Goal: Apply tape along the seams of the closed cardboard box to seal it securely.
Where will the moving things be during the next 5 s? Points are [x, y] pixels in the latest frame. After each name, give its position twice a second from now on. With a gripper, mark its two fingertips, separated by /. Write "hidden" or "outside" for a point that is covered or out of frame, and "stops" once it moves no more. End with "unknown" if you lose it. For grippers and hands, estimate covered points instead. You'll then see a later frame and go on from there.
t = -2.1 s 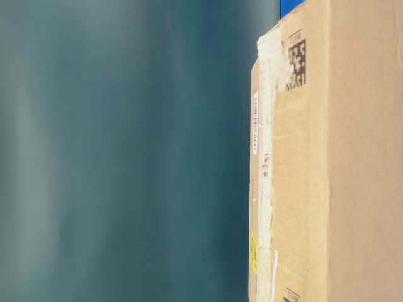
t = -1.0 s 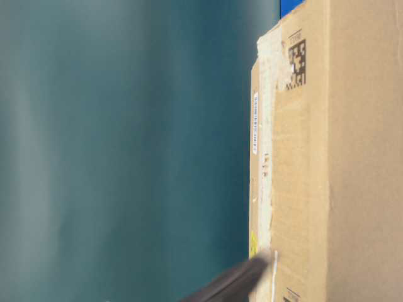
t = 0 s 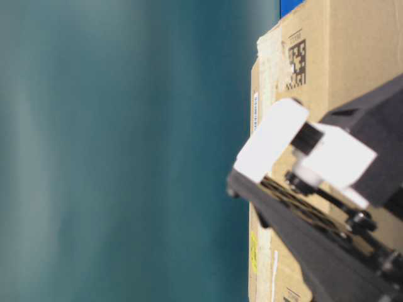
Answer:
strip of tan tape: hidden hidden hidden [318, 98] [228, 165] [238, 167] [248, 170] [254, 177] [255, 178] [256, 180] [258, 184]
left gripper: [402, 79]/[402, 91] [402, 106]/[402, 122] [349, 134]/[353, 150] [257, 148]/[268, 164] [193, 193]/[203, 208] [207, 193]/[216, 209] [222, 194]/[228, 209] [237, 206]/[242, 223] [238, 206]/[243, 222] [240, 207]/[244, 223] [244, 210]/[248, 227]
right gripper: outside outside outside outside outside outside outside [79, 38]/[72, 36] [111, 122]/[105, 122] [177, 166]/[170, 167] [251, 181]/[245, 182]

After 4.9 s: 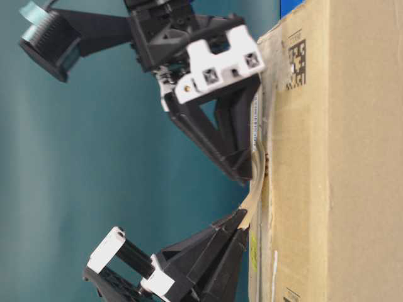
strip of tan tape: [257, 183] [260, 187] [260, 192] [261, 200] [261, 201] [263, 204] [268, 206] [268, 206] [260, 205] stops
left gripper: [244, 210]/[247, 227] [246, 211]/[250, 227] [242, 209]/[253, 232] [219, 192]/[256, 243] [219, 193]/[254, 244] [227, 199]/[258, 251] [234, 205]/[266, 253] [212, 223]/[249, 262] [173, 226]/[214, 254] [200, 206]/[207, 211] [229, 198]/[237, 202]
right gripper: [247, 181]/[242, 182] [264, 179]/[258, 181] [264, 178]/[258, 180] [264, 177]/[258, 179] [267, 176]/[260, 178] [268, 175]/[262, 177] [273, 172]/[266, 175] [273, 172]/[266, 175] [249, 174]/[244, 175] [188, 180]/[181, 182] [218, 206]/[213, 208]

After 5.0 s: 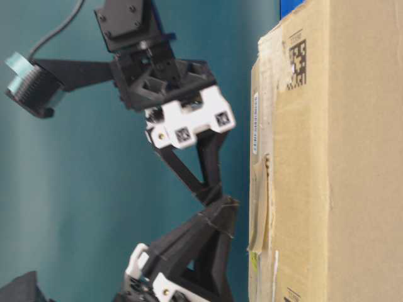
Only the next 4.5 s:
strip of tan tape: [259, 205] [271, 205] [272, 205] [264, 205] [269, 206] [273, 206] [276, 206] [272, 206] [268, 206] [265, 206]
left gripper: [229, 198]/[237, 202] [267, 212]/[273, 215] [268, 228]/[274, 232] [232, 215]/[239, 219] [249, 222]/[256, 225] [265, 228]/[273, 232] [278, 233]/[286, 237] outside outside outside
right gripper: [219, 206]/[213, 208] [269, 206]/[263, 208] [274, 164]/[268, 166] [217, 175]/[211, 177] [241, 177]/[235, 179] [265, 179]/[259, 181] [284, 180]/[278, 182] outside outside outside

